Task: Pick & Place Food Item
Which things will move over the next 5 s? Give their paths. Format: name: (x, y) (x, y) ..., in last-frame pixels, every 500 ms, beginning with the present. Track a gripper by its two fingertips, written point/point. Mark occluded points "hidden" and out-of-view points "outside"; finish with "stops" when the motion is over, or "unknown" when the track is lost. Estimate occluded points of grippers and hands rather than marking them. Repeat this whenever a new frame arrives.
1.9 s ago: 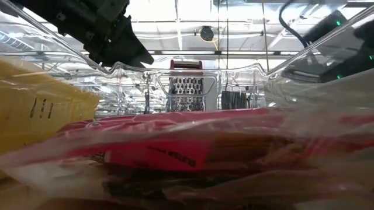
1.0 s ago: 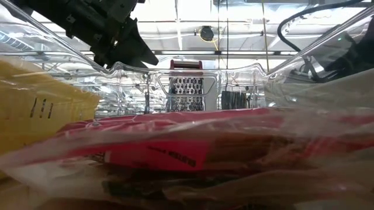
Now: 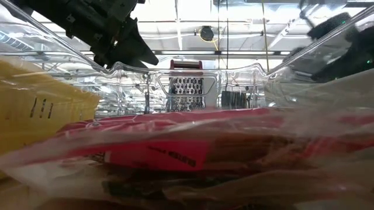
red noodle packet: hidden (222, 51) (224, 48) (225, 47) (225, 48) (226, 48) (159, 33) (199, 8) (183, 22) (175, 40) (170, 63)
robot's left gripper: (150, 70)/(158, 61) (165, 56)/(173, 40) (178, 31)/(182, 9) (182, 37)/(187, 15) (190, 36)/(194, 14) (192, 25)/(193, 24) outside outside outside outside outside
robot's right gripper: (264, 101)/(264, 101) (260, 41)/(260, 41) (261, 37)/(261, 37) (261, 36)/(261, 36) (261, 36)/(261, 36) (261, 36)/(261, 36) (259, 27)/(259, 29) (258, 30)/(259, 34) (258, 31)/(259, 35) (258, 32)/(259, 35) (259, 34)/(259, 38)

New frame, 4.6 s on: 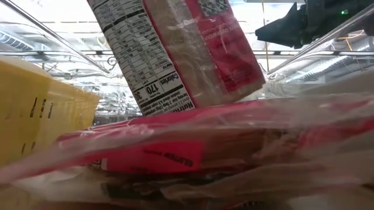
red noodle packet: (175, 44) (169, 68) (162, 92) (161, 98) stops
robot's left gripper: outside outside outside outside outside (122, 82)/(119, 72) (118, 115)/(114, 115) (122, 138)/(115, 142) (126, 141)/(120, 143) (125, 142)/(122, 143) (151, 94)/(151, 93)
robot's right gripper: (258, 32)/(259, 35) (259, 34)/(259, 38) (259, 34)/(259, 38) (259, 34)/(259, 38) (259, 35)/(259, 38) (257, 39)/(258, 41) (255, 50)/(257, 51) (256, 52)/(257, 53) (255, 50)/(257, 52) (255, 50)/(257, 52) (254, 37)/(253, 42)

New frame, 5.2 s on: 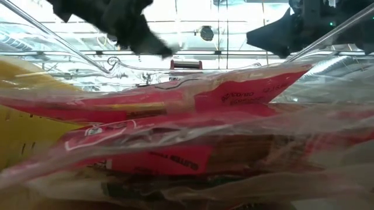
small white item: (174, 50) (181, 38) (187, 29) (192, 28) (193, 28) (193, 28) (192, 27) (190, 22) hidden hidden hidden
robot's left gripper: (171, 56)/(171, 54) (182, 37)/(182, 35) (182, 36)/(182, 33) (186, 30)/(186, 27) (191, 31)/(191, 27) (190, 32)/(191, 28) (190, 32)/(191, 27) (189, 32)/(189, 13) (173, 18)/outside (175, 30)/(175, 6) (175, 29)/(175, 6)
robot's right gripper: (249, 34)/(248, 39) (214, 19)/(214, 30) (199, 19)/(200, 31) (200, 18)/(199, 29) (199, 23)/(199, 31) (199, 26)/(199, 28) (200, 24)/(199, 27) (200, 22)/(200, 25) outside (363, 1)/(348, 9) outside/(354, 79)

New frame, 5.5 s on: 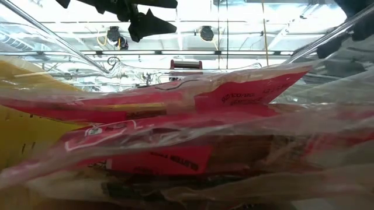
robot's left gripper: (175, 29)/(175, 5) (175, 53)/(177, 33) (151, 117)/(154, 118) (148, 123)/(150, 125) (150, 141)/(150, 143) (151, 141)/(151, 142) (151, 131)/(151, 131) (180, 46)/(180, 41) (186, 20)/(185, 9) (187, 10)/outside (197, 9)/outside
robot's right gripper: outside/(339, 75) outside outside outside outside outside outside outside (235, 10)/(229, 7) (219, 3)/outside (217, 7)/(213, 3)

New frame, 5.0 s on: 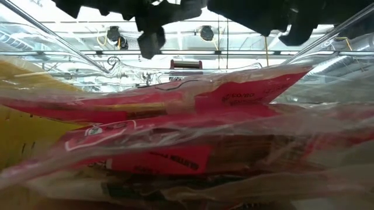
robot's left gripper: (197, 9)/outside (208, 13)/outside (207, 17)/(207, 4) (207, 16)/(207, 3) (213, 11)/outside (195, 16)/outside (186, 56)/(194, 41) (187, 67)/(197, 53) (187, 67)/(197, 53) (185, 70)/(195, 56) (168, 103)/(184, 94)
robot's right gripper: (217, 7)/(213, 3) (223, 3)/outside (223, 8)/(219, 5) (222, 8)/(219, 6) (221, 9)/(220, 8) outside (329, 19)/(321, 24) (347, 38)/(335, 45) (344, 17)/(326, 29) outside/(316, 10) outside

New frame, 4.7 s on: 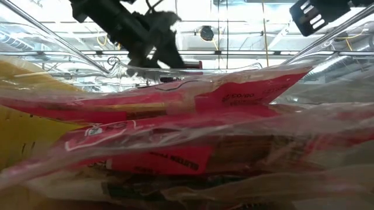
robot's left gripper: (175, 82)/(188, 72) (166, 124)/(183, 119) (162, 138)/(179, 136) (162, 139)/(173, 138) (166, 137)/(172, 137) (169, 139)/(171, 139) (181, 126)/(191, 127) (180, 138)/(188, 138) (182, 136)/(185, 136) (190, 62)/(193, 58) (195, 4)/outside
robot's right gripper: outside outside outside outside outside outside outside outside outside outside outside/(239, 7)

